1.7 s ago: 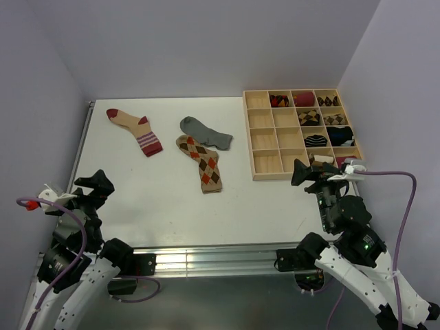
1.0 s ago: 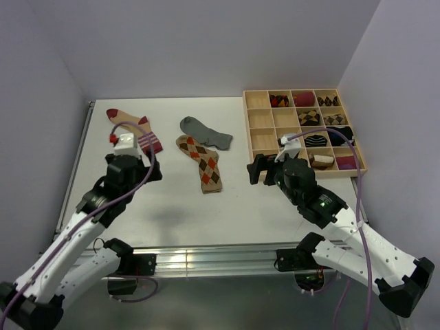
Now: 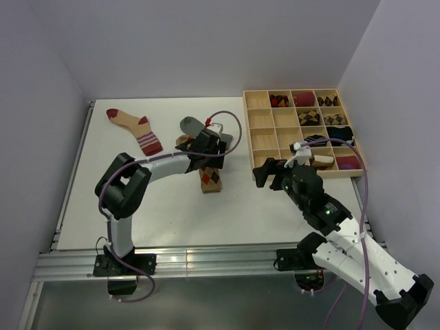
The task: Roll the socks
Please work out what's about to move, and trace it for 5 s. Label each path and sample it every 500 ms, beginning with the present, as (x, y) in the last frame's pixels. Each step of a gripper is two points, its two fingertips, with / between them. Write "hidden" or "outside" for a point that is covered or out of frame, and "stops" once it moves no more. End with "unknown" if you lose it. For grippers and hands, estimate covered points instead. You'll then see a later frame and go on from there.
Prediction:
tan argyle sock pair: (203, 161) (193, 170) (190, 173) (191, 173) (192, 173) (192, 174) (194, 175) (198, 177) (199, 177) (195, 175) (193, 175)
robot's left gripper: (207, 159)/(221, 162) (193, 171)/(207, 166) (202, 172)/(221, 174) (202, 195)/(216, 204) (200, 197)/(211, 206) (201, 196)/(211, 204) (206, 201)/(206, 201) (217, 204)/(217, 204) (217, 201)/(217, 201) (216, 195)/(216, 195) (218, 193)/(218, 193)
robot's right gripper: (255, 169)/(276, 168) (253, 170)/(274, 169) (253, 172)/(273, 169) (252, 174)/(272, 170) (252, 174)/(271, 171) (252, 174)/(272, 171) (253, 174)/(273, 170) (258, 171)/(278, 171) (254, 172)/(269, 174) (232, 192)/(242, 194) (223, 188)/(228, 190)

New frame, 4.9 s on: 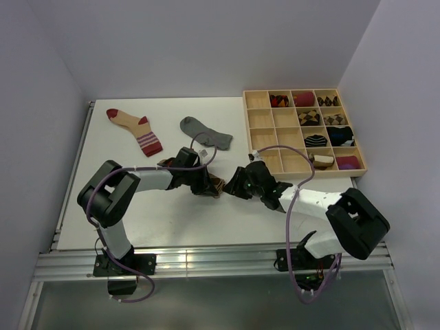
robot's left gripper: (217, 194)/(217, 194) (218, 194)/(218, 194) (217, 194)/(218, 193) (214, 193)/(219, 191) (213, 190)/(219, 189) (213, 183)/(219, 183) (212, 185)/(219, 187) (213, 187)/(221, 191) (215, 189)/(225, 196) (210, 192)/(219, 199) (212, 192)/(221, 199)
robot's right gripper: (224, 189)/(229, 191) (219, 185)/(223, 186) (217, 183)/(219, 183) (215, 181)/(217, 182) (220, 170)/(229, 174) (221, 183)/(232, 190) (220, 181)/(229, 187) (225, 184)/(225, 184) stops

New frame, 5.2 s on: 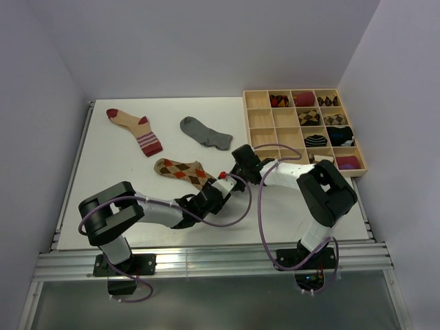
tan argyle sock pair: (192, 174) (192, 174) (194, 176) (190, 175) (183, 174) (179, 174) stops
robot's left gripper: (213, 191)/(221, 198) (216, 193)/(216, 193) (222, 194)/(222, 194) (214, 190)/(214, 190) (210, 189)/(210, 189) (204, 189)/(204, 189) stops
robot's right gripper: (223, 187)/(223, 187) (223, 187)/(223, 187) (221, 169)/(228, 174) (234, 155)/(242, 162) (234, 168)/(239, 172) (218, 180)/(223, 183) (212, 184)/(217, 186) (207, 182)/(212, 184) stops

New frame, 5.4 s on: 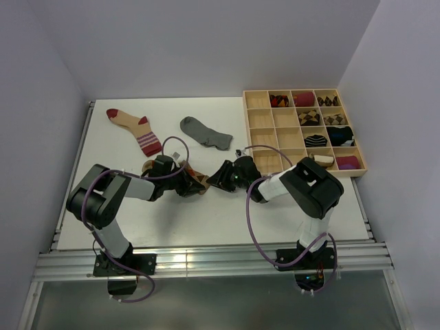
tan argyle sock pair: (178, 174) (177, 174) (176, 175) (176, 175) (178, 175) (177, 176) (177, 176) (177, 176) (177, 176) (174, 179) (168, 185)
robot's left gripper: (203, 188)/(203, 188) (203, 188)/(203, 188) (203, 188)/(203, 188) (187, 189)/(197, 184) (198, 184)/(211, 189) (201, 181)/(213, 188) (200, 184)/(211, 190) (201, 187)/(207, 189) (205, 187)/(205, 187) (201, 185)/(201, 185) (193, 189)/(193, 189)
robot's right gripper: (208, 180)/(213, 183) (205, 179)/(210, 181) (207, 179)/(207, 179) (208, 179)/(208, 179) (211, 179)/(211, 179) (210, 180)/(210, 180) (209, 181)/(209, 181) (208, 181)/(208, 181) (209, 178)/(216, 181) (214, 165)/(223, 171) (208, 172)/(216, 176)

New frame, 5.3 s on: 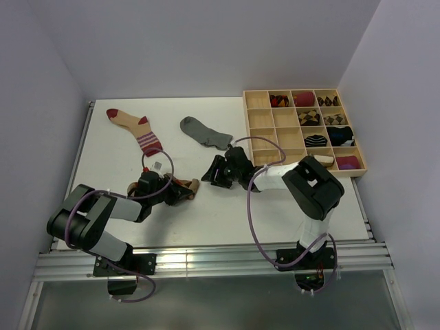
tan argyle sock pair: (165, 188) (164, 188) (165, 190) (166, 190) (176, 176) (179, 175) (181, 175) (180, 176) (178, 180) (175, 181) (170, 182)
robot's left gripper: (191, 192)/(191, 192) (191, 193)/(191, 193) (191, 194)/(192, 193) (177, 194)/(183, 188) (182, 180)/(187, 176) (191, 180)/(202, 180) (196, 186)/(208, 192) (201, 189)/(208, 193) (204, 191)/(204, 191) (198, 193)/(198, 193) (191, 192)/(191, 192)
robot's right gripper: (202, 179)/(211, 183) (191, 180)/(200, 183) (192, 185)/(192, 185) (196, 185)/(196, 185) (204, 183)/(204, 183) (209, 182)/(209, 182) (209, 182)/(209, 182) (208, 182)/(208, 182) (207, 181)/(210, 182) (204, 170)/(213, 174) (204, 177)/(212, 181)

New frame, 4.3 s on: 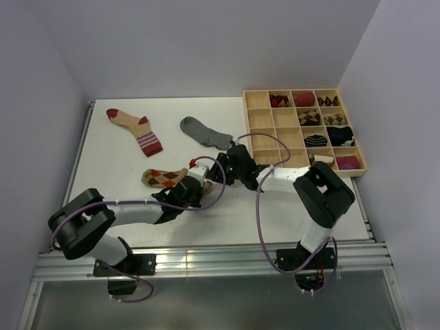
tan argyle sock pair: (177, 181) (172, 182) (168, 182) (167, 184) (166, 185) (176, 177) (184, 171) (187, 171) (186, 171) (185, 171) (183, 174)
robot's left gripper: (201, 193)/(201, 193) (191, 191)/(191, 191) (191, 194)/(191, 194) (191, 195)/(191, 195) (179, 188)/(192, 188) (172, 181)/(180, 178) (186, 166)/(195, 164) (200, 168)/(213, 175) (198, 178)/(209, 186) (203, 181)/(212, 188) (205, 190)/(205, 190)
robot's right gripper: (206, 176)/(213, 179) (205, 175)/(214, 179) (198, 181)/(206, 185) (195, 186)/(201, 189) (199, 187)/(199, 187) (205, 183)/(205, 183) (213, 181)/(213, 181) stops

